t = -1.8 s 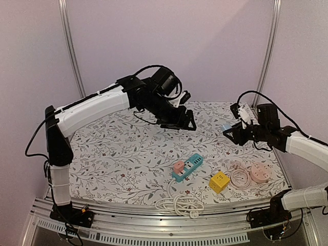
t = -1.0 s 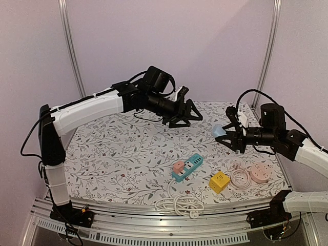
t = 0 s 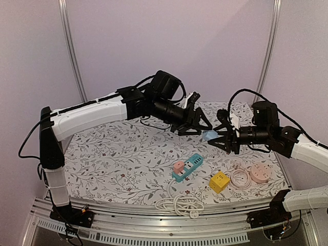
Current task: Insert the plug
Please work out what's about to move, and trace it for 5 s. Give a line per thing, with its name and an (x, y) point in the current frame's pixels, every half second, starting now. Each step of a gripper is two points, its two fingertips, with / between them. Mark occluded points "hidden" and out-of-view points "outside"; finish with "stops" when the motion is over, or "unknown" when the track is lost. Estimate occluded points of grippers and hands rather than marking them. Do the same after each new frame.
light blue plug adapter: (210, 135) (210, 135) (210, 135) (208, 137) (199, 138) (185, 122) (178, 124) (181, 144) (186, 150) (187, 154) (188, 158)
robot's left gripper: (201, 133)/(212, 128) (202, 133)/(212, 129) (205, 135)/(211, 133) (205, 137)/(210, 135) (195, 138)/(201, 137) (179, 116)/(185, 116) (175, 122)/(180, 124) (179, 142)/(183, 144) (184, 147)/(188, 150) (185, 152)/(188, 156) (185, 156)/(189, 160)
robot's right gripper: (208, 142)/(211, 132) (207, 142)/(210, 132) (207, 141)/(210, 131) (206, 143)/(213, 124) (209, 140)/(219, 121) (207, 137)/(219, 121) (218, 128)/(233, 117) (222, 130)/(238, 120) (223, 131)/(240, 121) (224, 133)/(241, 124) (225, 133)/(242, 124)

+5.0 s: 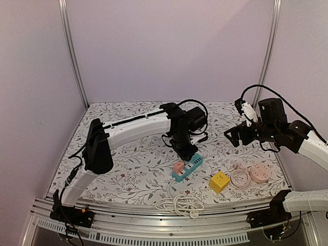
light blue plug adapter: (188, 158) (188, 158) (188, 158) (187, 160) (186, 161) (187, 161) (187, 161) (180, 164) (175, 166) stops
teal power strip: (188, 167) (188, 167) (188, 167) (187, 168) (186, 170) (186, 169) (187, 169) (180, 172) (175, 174) stops
pink plug adapter: (178, 167) (178, 167) (178, 167) (178, 168) (176, 169) (177, 168) (177, 168) (170, 171) (165, 173) stops
robot's left gripper: (185, 157)/(189, 160) (185, 156)/(188, 160) (185, 156)/(188, 161) (184, 159)/(187, 163) (183, 160)/(186, 164) (184, 159)/(187, 163) (184, 159)/(187, 164) (174, 166)/(177, 170) (172, 167)/(175, 171) (165, 163)/(176, 176) (178, 145)/(193, 160)
robot's right gripper: (225, 133)/(242, 124) (225, 134)/(242, 125) (225, 134)/(242, 125) (224, 135)/(241, 125) (224, 136)/(240, 126) (224, 136)/(240, 126) (220, 140)/(236, 129) (219, 138)/(234, 126) (223, 135)/(239, 124) (223, 134)/(240, 125) (235, 131)/(254, 130)

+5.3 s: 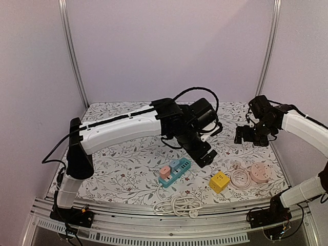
yellow cube socket adapter: (219, 182) (219, 182) (219, 182) (219, 181) (213, 179) (208, 172) (208, 161) (207, 150) (204, 144) (201, 147) (201, 145)
round pink power socket: (260, 173) (260, 173) (260, 173) (258, 172) (249, 167) (239, 162) (234, 159) stops
coiled pink cord: (240, 177) (240, 177) (240, 177) (238, 178) (229, 173) (218, 167) (213, 163) stops
robot's left gripper: (194, 147)/(210, 163) (207, 168)/(222, 183) (210, 171)/(224, 185) (212, 176)/(222, 186) (206, 175)/(214, 185) (199, 163)/(209, 171) (198, 157)/(210, 162) (198, 150)/(211, 151) (195, 140)/(207, 137) (192, 149)/(202, 141) (194, 146)/(203, 137)
robot's right gripper: (235, 142)/(254, 144) (228, 158)/(246, 161) (229, 167)/(246, 169) (232, 170)/(243, 170) (228, 167)/(235, 168) (209, 147)/(213, 147) (207, 125)/(218, 127) (219, 122)/(234, 123) (226, 127)/(234, 118) (216, 142)/(218, 127) (205, 148)/(208, 133)

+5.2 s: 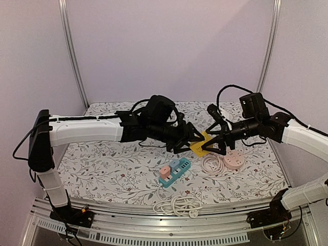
light blue plug adapter: (175, 165) (175, 165) (175, 165) (174, 165) (171, 164) (166, 162) stops
teal power strip: (175, 172) (175, 172) (175, 172) (174, 172) (172, 172) (167, 170) stops
yellow cube socket adapter: (201, 145) (200, 146) (199, 147) (197, 151) (200, 158) (213, 156) (215, 159) (215, 159) (214, 159) (211, 133) (209, 113)
robot's left gripper: (193, 146)/(203, 138) (192, 147)/(202, 139) (191, 150)/(202, 143) (189, 151)/(199, 144) (180, 144)/(198, 131) (172, 147)/(190, 136) (176, 144)/(193, 137) (177, 146)/(194, 140) (176, 146)/(193, 141) (171, 145)/(191, 136) (185, 119)/(195, 98)
robot's right gripper: (202, 148)/(206, 133) (201, 148)/(207, 133) (202, 150)/(206, 136) (200, 150)/(203, 140) (200, 144)/(200, 143) (200, 138)/(200, 138) (205, 149)/(216, 135) (208, 162)/(225, 155) (210, 161)/(220, 156) (208, 138)/(219, 133) (208, 118)/(216, 112)

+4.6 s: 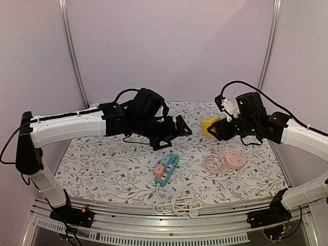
yellow cube socket adapter: (211, 126) (208, 110) (206, 106) (207, 107) (205, 111) (202, 113) (201, 112) (200, 113) (191, 121) (183, 129) (181, 132)
robot's left gripper: (172, 144)/(191, 132) (186, 114)/(195, 91) (196, 106)/(200, 83) (198, 105)/(202, 82) (195, 116)/(202, 94) (197, 119)/(203, 97) (200, 120)/(204, 101) (200, 119)/(203, 105) (185, 128)/(193, 117) (178, 133)/(188, 124) (177, 135)/(187, 127)
robot's right gripper: (208, 130)/(219, 125) (207, 116)/(215, 109) (207, 115)/(212, 104) (208, 117)/(212, 104) (207, 120)/(211, 106) (203, 123)/(206, 108) (203, 122)/(206, 107) (202, 126)/(207, 104) (219, 127)/(236, 122) (226, 154)/(245, 155) (229, 156)/(247, 158)

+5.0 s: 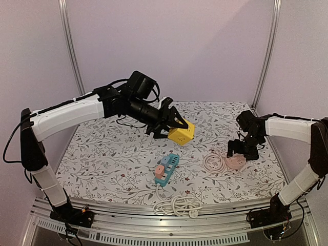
light blue plug adapter: (166, 161) (166, 161) (166, 161) (166, 161) (165, 161) (162, 160) (161, 160) (160, 160) (155, 159) (148, 159) (148, 159)
teal power strip: (167, 170) (167, 170) (167, 170) (167, 170) (166, 169) (163, 169) (163, 169) (162, 168) (157, 168) (152, 167) (152, 167)
pink plug adapter: (159, 171) (159, 171) (159, 171) (159, 171) (159, 171) (157, 171) (157, 171) (156, 171) (154, 171) (150, 171) (150, 171)
yellow cube socket adapter: (181, 132) (180, 134) (180, 136) (181, 138) (185, 137) (194, 135) (199, 141) (202, 147) (197, 151) (189, 155) (188, 154)
round pink power socket: (235, 159) (234, 159) (233, 158) (230, 158) (221, 156) (208, 153) (207, 153) (205, 153) (198, 155) (190, 156) (188, 156)
coiled pink cord: (214, 162) (213, 162) (212, 162) (209, 162) (199, 160) (186, 156) (184, 155) (182, 155) (175, 155) (167, 155) (167, 155)
robot's left gripper: (177, 136)/(187, 127) (176, 138)/(187, 130) (175, 139)/(186, 133) (176, 141)/(188, 134) (178, 140)/(190, 135) (185, 133)/(195, 136) (193, 135)/(201, 143) (197, 141)/(205, 150) (194, 143)/(201, 153) (185, 148)/(188, 160) (188, 145)/(188, 157)
robot's right gripper: (228, 156)/(246, 159) (221, 157)/(238, 159) (232, 140)/(248, 145) (230, 153)/(243, 158) (220, 160)/(230, 163) (205, 152)/(216, 155) (217, 140)/(227, 144) (212, 145)/(219, 149) (198, 153)/(205, 155) (203, 151)/(210, 153) (219, 151)/(226, 153)

